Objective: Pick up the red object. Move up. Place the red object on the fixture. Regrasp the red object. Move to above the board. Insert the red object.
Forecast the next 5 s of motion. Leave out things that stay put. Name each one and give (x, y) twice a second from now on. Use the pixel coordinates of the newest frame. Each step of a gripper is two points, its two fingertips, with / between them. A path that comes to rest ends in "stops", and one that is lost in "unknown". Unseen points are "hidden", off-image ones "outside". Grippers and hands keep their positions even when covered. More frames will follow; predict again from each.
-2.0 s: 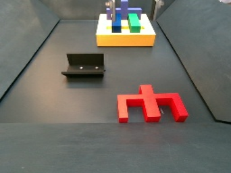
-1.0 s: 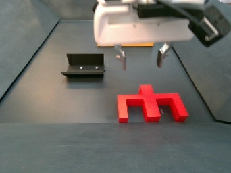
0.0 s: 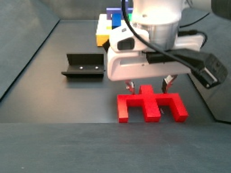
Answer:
red three-pronged block: (151, 103) (153, 102) (154, 101) (155, 100) (157, 93) (159, 86) (151, 81) (139, 71) (123, 57) (108, 44) (98, 35)
gripper: (133, 94)/(162, 91) (140, 95)/(153, 94) (141, 95)/(154, 93) (141, 93)/(155, 91) (140, 92)/(154, 90) (143, 79)/(158, 77) (137, 75)/(152, 74) (124, 64)/(138, 63) (110, 48)/(124, 47) (97, 35)/(111, 34) (88, 23)/(102, 22)

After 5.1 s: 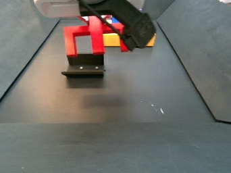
red three-pronged block: (97, 34) (88, 31) (85, 42) (82, 52) (82, 59) stops
gripper: (87, 22)/(101, 21) (80, 20)/(93, 20) (74, 34)/(86, 34) (74, 43)/(86, 43) (67, 43)/(93, 42) (64, 34)/(91, 33) (62, 37)/(90, 35) (65, 35)/(92, 33) (65, 39)/(92, 38) (69, 42)/(95, 43) (70, 42)/(96, 44)

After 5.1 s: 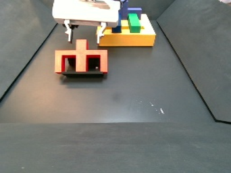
red three-pronged block: (82, 59) (82, 59) (81, 58) (80, 58) (82, 57) (80, 55) (85, 33) (93, 5) hidden hidden hidden
gripper: (71, 42)/(97, 44) (70, 45)/(96, 46) (68, 49)/(93, 50) (75, 48)/(87, 49) (76, 48)/(88, 49) (75, 47)/(87, 47) (69, 30)/(82, 30) outside outside outside outside

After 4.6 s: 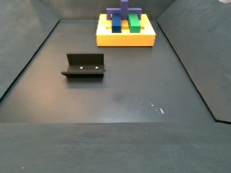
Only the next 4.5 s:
red three-pronged block: hidden hidden hidden hidden (123, 5) (123, 8) (127, 10) (126, 15) (126, 15) (126, 17)
gripper: outside outside outside outside outside outside (123, 1)/(132, 1) (120, 7)/(130, 7) (121, 7)/(130, 7) (121, 9)/(130, 9)

